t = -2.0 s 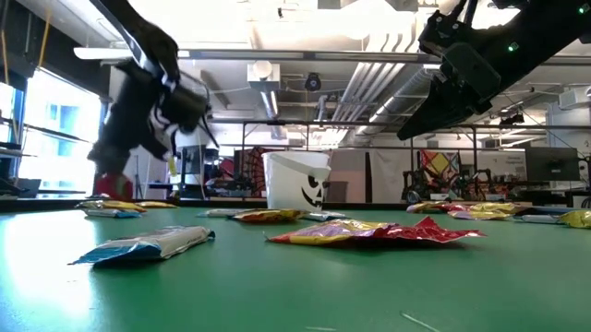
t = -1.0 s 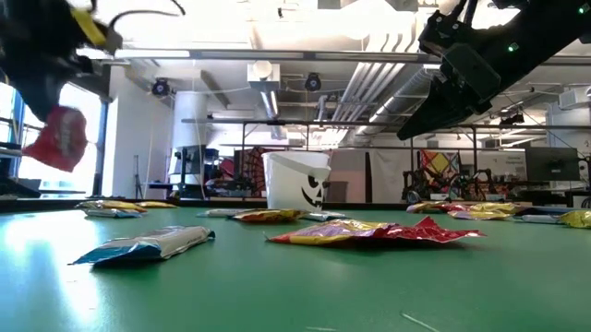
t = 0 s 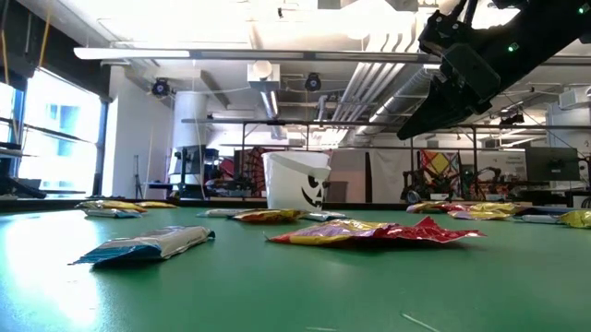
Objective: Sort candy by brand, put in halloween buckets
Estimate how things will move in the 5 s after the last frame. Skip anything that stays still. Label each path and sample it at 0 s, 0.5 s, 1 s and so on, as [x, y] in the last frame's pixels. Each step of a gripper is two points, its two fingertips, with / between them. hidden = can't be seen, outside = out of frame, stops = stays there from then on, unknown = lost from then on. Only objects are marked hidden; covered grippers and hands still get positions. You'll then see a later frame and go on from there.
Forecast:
robot's left gripper: outside outside outside outside outside outside outside outside outside [182, 45]/[182, 45] [263, 84]/[263, 84]
robot's right gripper: [399, 136]/[399, 136] [399, 136]/[399, 136] [400, 138]/[400, 138] [401, 139]/[401, 139] [402, 141]/[402, 141] [403, 141]/[403, 141] [409, 148]/[409, 148] [430, 162]/[425, 168] [438, 214]/[430, 223] [425, 226]/[422, 229] [416, 226]/[416, 226]

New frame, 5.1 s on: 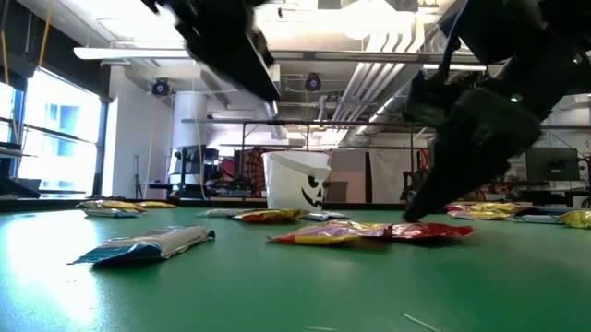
red Skittles packet: [420, 231] [402, 226] [402, 226] [386, 224] [373, 223] [373, 222] [373, 221] [376, 216] [357, 202] [280, 118] [134, 8]
robot's left gripper: [277, 102]/[277, 102] [330, 190]/[330, 190] [350, 188]/[354, 184] [351, 180]/[360, 166] [346, 211]/[357, 195] [350, 217]/[362, 200] [360, 217]/[371, 198] [365, 212]/[369, 205] [351, 195]/[351, 195] [272, 112]/[272, 112] outside
robot's right gripper: [405, 219]/[405, 219] [382, 203]/[382, 203] [435, 208]/[434, 208] [431, 234]/[431, 234] [420, 232]/[420, 232] [419, 232]/[419, 232] [418, 232]/[418, 232] [416, 230]/[416, 230] [416, 228]/[414, 227] [430, 204]/[427, 202] [423, 201]/[421, 199]

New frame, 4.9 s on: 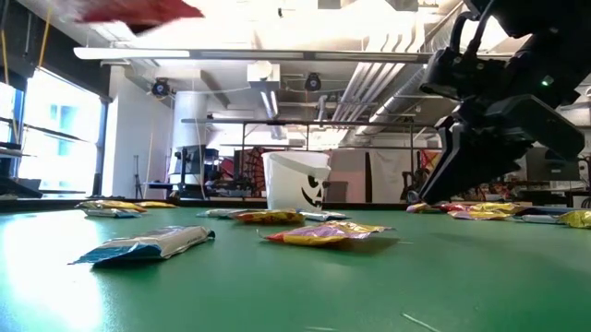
robot's left gripper: outside outside outside outside outside outside outside [176, 27]/[176, 27] [273, 12]/[273, 12] [293, 57]/[293, 57] [293, 56]/[293, 56]
robot's right gripper: [425, 201]/[423, 200] [417, 201]/[416, 199] [417, 200]/[415, 198] [410, 201]/[408, 199] [407, 200]/[406, 198] [409, 196]/[408, 194] [422, 157]/[422, 157] [429, 163]/[429, 163] [456, 177]/[459, 177] [451, 192]/[468, 191] [446, 195]/[455, 193]

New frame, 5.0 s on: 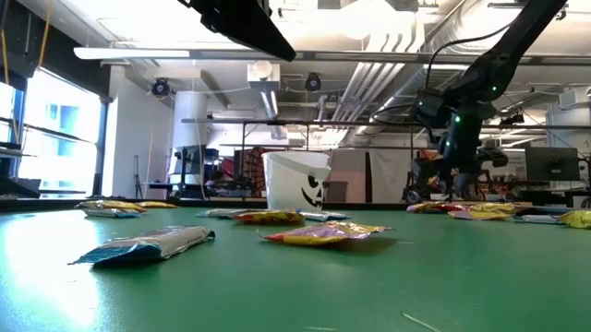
red Skittles packet: [454, 207] [454, 207] [454, 207] [454, 208] [459, 209] [463, 212] [456, 216] [449, 220] [448, 222] [445, 222] [430, 221]
robot's left gripper: [293, 56]/[293, 56] [293, 56]/[293, 56] [288, 58]/[288, 58] [287, 60]/[287, 60] [287, 60]/[287, 60] [269, 78]/[269, 78] [268, 79]/[268, 79] [251, 88]/[251, 88] [289, 106]/[289, 106] [350, 151]/[350, 151] [362, 164]/[368, 155]
robot's right gripper: [446, 195]/[455, 193] [442, 184]/[442, 184] [444, 200]/[444, 200] [451, 204]/[451, 204] [465, 211]/[465, 211] [451, 213]/[451, 213] [416, 215]/[416, 215] [418, 222]/[418, 222] [448, 164]/[448, 164] [514, 219]/[514, 219] [470, 227]/[470, 227]

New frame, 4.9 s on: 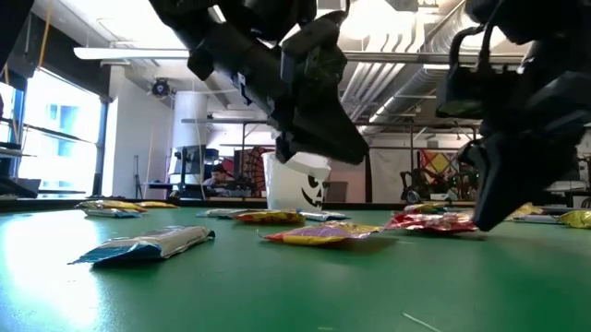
red Skittles packet: [433, 221] [419, 222] [405, 222] [404, 222] [401, 222] [395, 220] [388, 203] [301, 127] hidden hidden hidden
robot's left gripper: [361, 158]/[366, 151] [351, 185]/[362, 171] [368, 203]/[381, 190] [365, 218]/[378, 207] [373, 226]/[387, 213] [372, 224]/[379, 216] [369, 201]/[369, 201] [304, 134]/[304, 134] [126, 18]/[125, 17] outside outside
robot's right gripper: [479, 229]/[479, 229] [435, 213]/[435, 213] [430, 206]/[430, 206] [456, 221]/[456, 221] [437, 231]/[437, 231] [424, 227]/[424, 227] [430, 229]/[430, 229] [442, 223]/[442, 223] [433, 218]/[433, 218] [430, 216]/[430, 216] [428, 214]/[428, 214]

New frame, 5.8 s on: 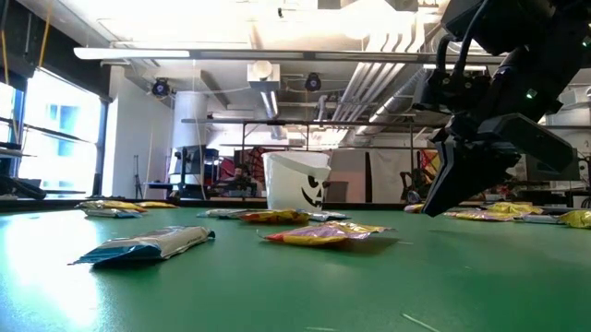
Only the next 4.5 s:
robot's left gripper: outside outside outside outside outside [89, 56]/[87, 54] [199, 24]/[198, 22] [230, 74]/[230, 73] [254, 166]/[252, 169] [261, 200]/[258, 213]
robot's right gripper: [428, 214]/[428, 214] [429, 215]/[426, 213] [430, 216]/[426, 212] [429, 215]/[426, 213] [428, 214]/[428, 214] [424, 211]/[424, 211] [412, 202]/[412, 202] [408, 199]/[408, 199] stops

